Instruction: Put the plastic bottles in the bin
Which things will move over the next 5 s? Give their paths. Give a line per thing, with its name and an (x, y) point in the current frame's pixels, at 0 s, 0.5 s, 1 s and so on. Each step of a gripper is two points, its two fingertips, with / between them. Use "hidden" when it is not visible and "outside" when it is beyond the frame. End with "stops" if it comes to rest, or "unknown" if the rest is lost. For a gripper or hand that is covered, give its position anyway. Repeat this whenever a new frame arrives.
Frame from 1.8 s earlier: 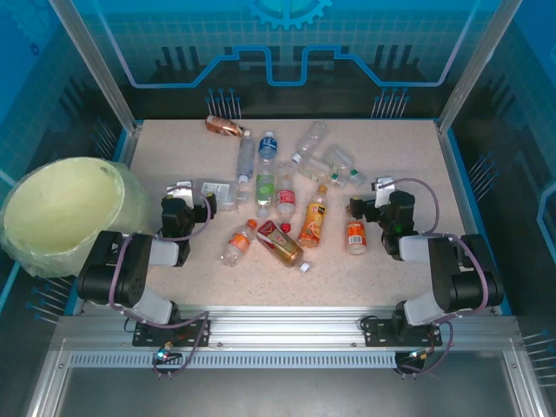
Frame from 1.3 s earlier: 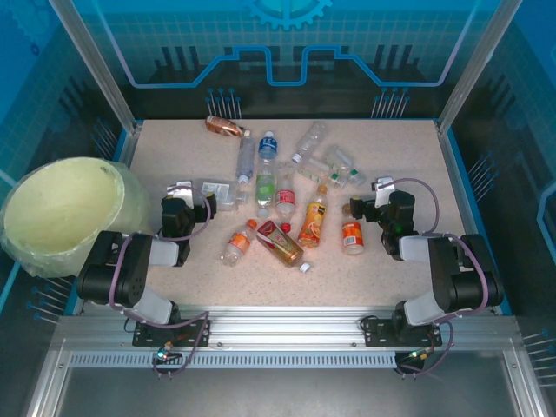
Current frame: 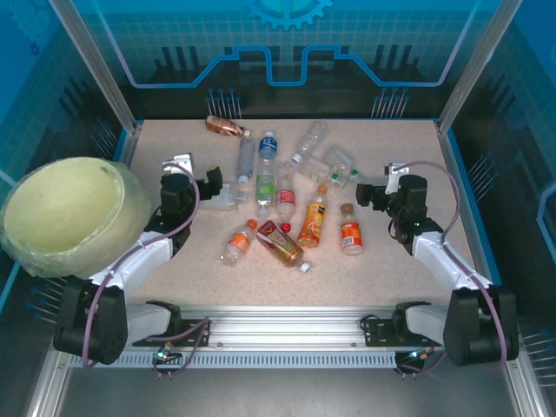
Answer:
small orange-label bottle with brown cap: (350, 231) (350, 231) (350, 231) (349, 224) (321, 205) (306, 202) (291, 198) (252, 193) (178, 185) (103, 177) (75, 177)
robot's left gripper: (180, 173)/(212, 169) (199, 193)/(223, 182) (212, 204)/(233, 193) (244, 207)/(264, 198) (278, 203)/(295, 200) (295, 196)/(307, 194) (301, 195)/(309, 193) (252, 187)/(267, 185) (150, 167)/(173, 162) (65, 166)/(94, 154) (50, 172)/(75, 158)
robot's right gripper: (363, 185)/(393, 185) (341, 227)/(369, 230) (341, 241)/(364, 242) (344, 238)/(360, 238) (318, 224)/(331, 222) (304, 218)/(313, 213) (295, 219)/(306, 212) (302, 213)/(326, 203) (317, 201)/(346, 194) stops

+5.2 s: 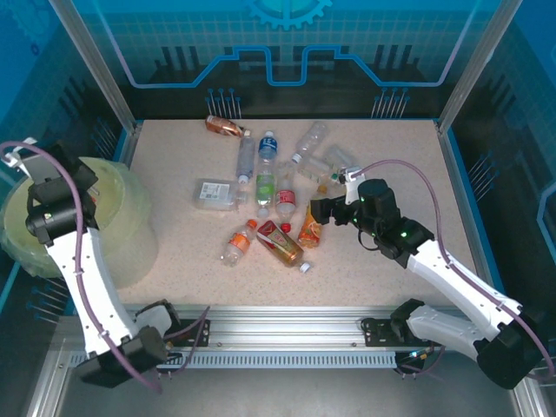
small orange-label bottle with brown cap: (76, 179) (97, 181) (107, 197) (103, 212) hidden hidden hidden hidden hidden hidden hidden
orange juice bottle with yellow cap: (314, 218) (314, 218) (314, 218) (314, 218) (314, 218) (313, 218) (314, 217) (318, 216) (315, 211) (303, 200) (290, 197)
pale yellow bin with liner: (76, 221) (81, 219) (88, 217) stops
robot's left gripper: (51, 183)/(70, 167) (88, 185)/(98, 167) (94, 183)/(108, 160) (86, 191)/(107, 161) (115, 164)/(141, 146) (189, 163)/(209, 155) (234, 173)/(257, 169) (228, 174)/(254, 169) (233, 180)/(258, 173) (262, 186)/(280, 180) (272, 190)/(290, 186)
robot's right gripper: (315, 200)/(344, 192) (316, 202)/(345, 194) (318, 203)/(348, 195) (330, 216)/(360, 217) (321, 223)/(349, 231) (302, 229)/(328, 235) (304, 237)/(327, 241) (312, 238)/(330, 240) (316, 237)/(333, 235) (302, 228)/(318, 223) (283, 227)/(295, 224)

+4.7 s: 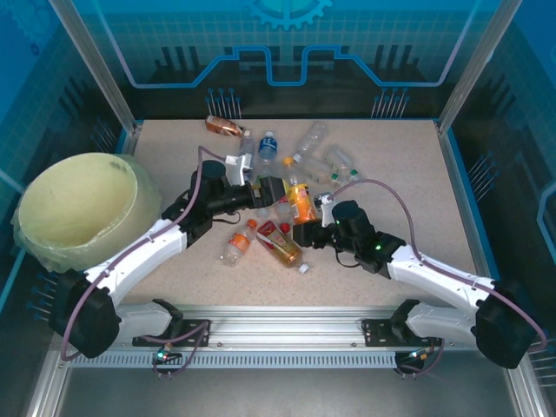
orange juice bottle with yellow cap: (299, 196) (284, 198) (263, 194) (237, 187) (211, 180) (153, 165) (91, 165) hidden hidden hidden hidden
robot's left gripper: (270, 190)/(288, 186) (275, 190)/(292, 187) (280, 188)/(290, 185) (268, 185)/(280, 183) (217, 167)/(232, 166) (138, 147)/(160, 142) (71, 155)/(93, 143) (50, 190)/(65, 176) (74, 197)/(90, 179) (75, 192)/(99, 165) (74, 180)/(101, 151)
robot's right gripper: (294, 228)/(308, 224) (278, 226)/(289, 223) (271, 229)/(282, 224) (278, 229)/(298, 215) (298, 216)/(325, 204) (301, 213)/(330, 202) (298, 214)/(326, 204) (299, 212)/(328, 203) (303, 212)/(332, 203) (313, 209)/(342, 204) (332, 199)/(362, 200)

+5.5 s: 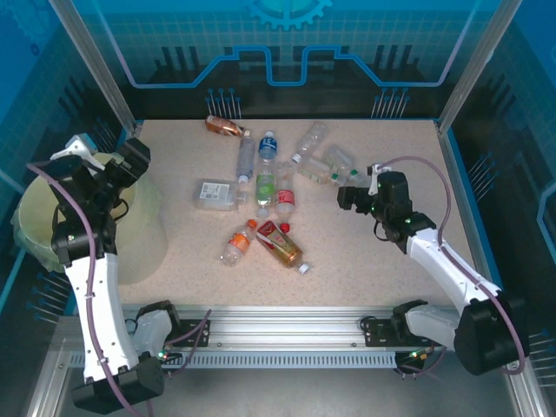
wide clear bottle with green neck band: (343, 164) (343, 164) (343, 164) (344, 163) (349, 162) (352, 164) (347, 173) (325, 187) (301, 193) (281, 194) (278, 195)
robot's left gripper: (114, 166)/(139, 144) (164, 157)/(184, 142) (169, 158)/(191, 143) (167, 163)/(191, 148) (168, 166)/(191, 150) (173, 170)/(195, 154) (208, 172)/(231, 161) (246, 183)/(269, 174) (266, 191)/(290, 182) (268, 191)/(291, 182) (275, 189)/(289, 184)
robot's right gripper: (344, 191)/(374, 191) (353, 171)/(382, 170) (343, 159)/(368, 156) (336, 172)/(358, 168) (341, 184)/(360, 182) (348, 188)/(358, 186) (348, 194)/(358, 193) (327, 214)/(338, 213) (301, 231)/(310, 227) (288, 232)/(296, 227) (284, 232)/(293, 226)

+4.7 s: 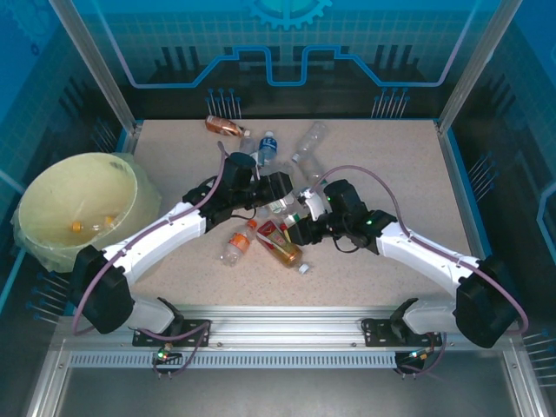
wide clear bottle with green neck band: (279, 195) (277, 195) (271, 192) (232, 185) (156, 167) (111, 156) hidden hidden hidden hidden (90, 233)
robot's left gripper: (275, 191)/(290, 185) (277, 189)/(291, 184) (267, 184)/(281, 180) (225, 170)/(243, 167) (138, 140)/(163, 136) (56, 152)/(82, 141) (21, 200)/(40, 182) (32, 219)/(51, 200) (28, 221)/(53, 195) (59, 177)/(92, 150) (167, 159)/(204, 148)
robot's right gripper: (287, 232)/(294, 227) (280, 232)/(294, 222) (284, 228)/(305, 213) (298, 214)/(323, 197) (307, 206)/(335, 190) (305, 207)/(333, 191) (306, 206)/(333, 190) (306, 209)/(334, 193) (310, 208)/(338, 194) (316, 206)/(346, 196) (325, 205)/(355, 200)

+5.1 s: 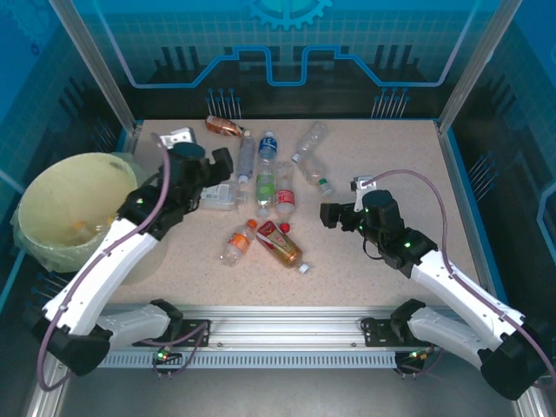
square clear bottle with white label: (219, 195) (219, 195) (219, 195) (220, 195) (218, 193) (219, 193) (217, 185) (210, 161) (186, 144) (139, 138) (94, 166)
robot's left gripper: (184, 164)/(220, 154) (209, 186)/(235, 166) (205, 201)/(217, 174) (206, 202)/(215, 176) (206, 204)/(216, 180) (210, 209)/(220, 188) (206, 201)/(220, 183) (201, 167)/(220, 150) (177, 142)/(201, 128) (116, 141)/(146, 123) (60, 180)/(88, 155)
robot's right gripper: (326, 204)/(356, 201) (332, 208)/(362, 204) (337, 210)/(368, 207) (340, 212)/(372, 209) (342, 213)/(374, 210) (343, 215)/(374, 211) (341, 218)/(372, 212) (328, 221)/(355, 209) (321, 216)/(348, 203) (317, 214)/(343, 201) (313, 212)/(339, 199)

